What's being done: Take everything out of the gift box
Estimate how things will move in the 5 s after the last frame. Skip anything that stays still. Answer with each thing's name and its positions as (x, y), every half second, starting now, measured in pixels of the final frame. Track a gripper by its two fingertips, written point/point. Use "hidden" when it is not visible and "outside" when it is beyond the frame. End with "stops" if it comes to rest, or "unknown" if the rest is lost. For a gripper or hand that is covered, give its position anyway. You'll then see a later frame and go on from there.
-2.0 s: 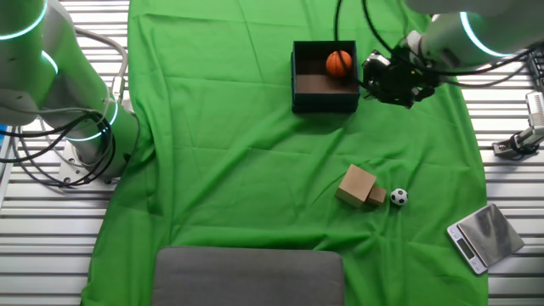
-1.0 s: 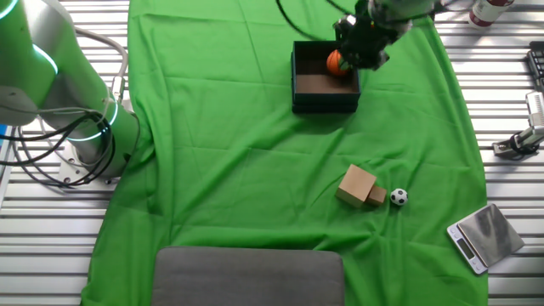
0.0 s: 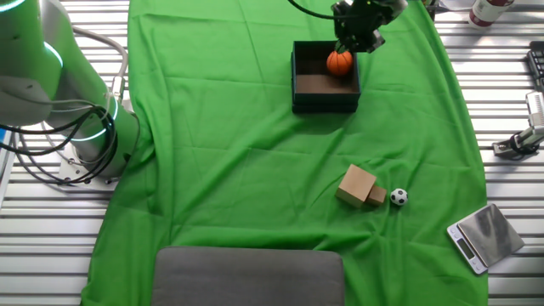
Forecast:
gripper: (338, 51)/(338, 51) (339, 51)/(340, 52) (333, 45)/(345, 57) (326, 37)/(351, 62) (329, 35)/(351, 58) (331, 42)/(348, 60) (330, 46)/(347, 64) (331, 50)/(348, 66) (337, 53)/(347, 63) (342, 43)/(346, 47) (343, 49)/(343, 49)

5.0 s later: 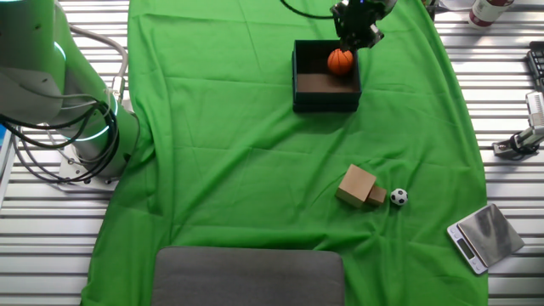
gripper: (343, 49)/(343, 49) (339, 52)/(346, 58) (335, 54)/(347, 64) (335, 54)/(347, 64) (334, 53)/(348, 65) (338, 52)/(348, 61) (342, 55)/(343, 55) (342, 55)/(342, 55) (342, 54)/(344, 56) (340, 53)/(343, 56) (335, 52)/(352, 67)

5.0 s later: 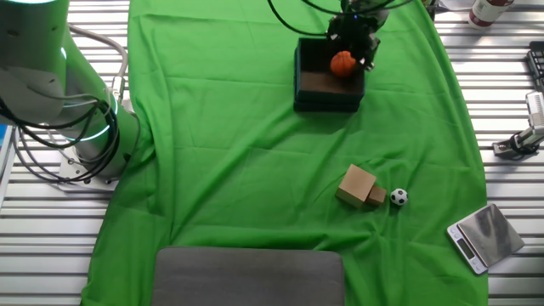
orange toy basketball: (343, 64) (343, 63) (342, 62) (342, 61) (339, 56) (339, 54) (340, 54) (341, 54) (339, 54) (350, 75) (362, 95)
gripper: (335, 52)/(352, 67) (331, 52)/(355, 72) (335, 58)/(350, 70) (333, 53)/(348, 66) (330, 48)/(345, 62) (331, 48)/(348, 63) (331, 48)/(348, 63) (333, 47)/(349, 63) (333, 47)/(348, 63) (332, 51)/(348, 67) (351, 87)/(368, 102)

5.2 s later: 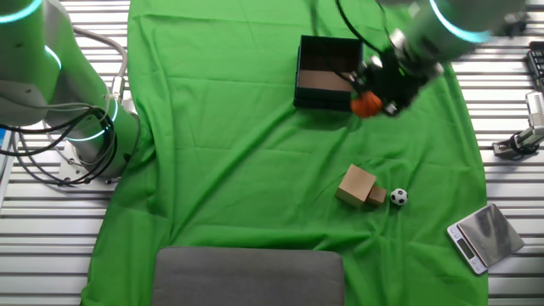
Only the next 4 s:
orange toy basketball: (366, 103) (372, 111) (378, 120) (381, 132) (384, 146) (386, 160) (386, 165) stops
gripper: (360, 103)/(378, 117) (369, 118)/(387, 131) (369, 117)/(386, 132) (369, 117)/(385, 134) (378, 140)/(394, 155) (377, 158)/(395, 172) (376, 159)/(395, 174) (374, 143)/(410, 171) (378, 123)/(407, 152)

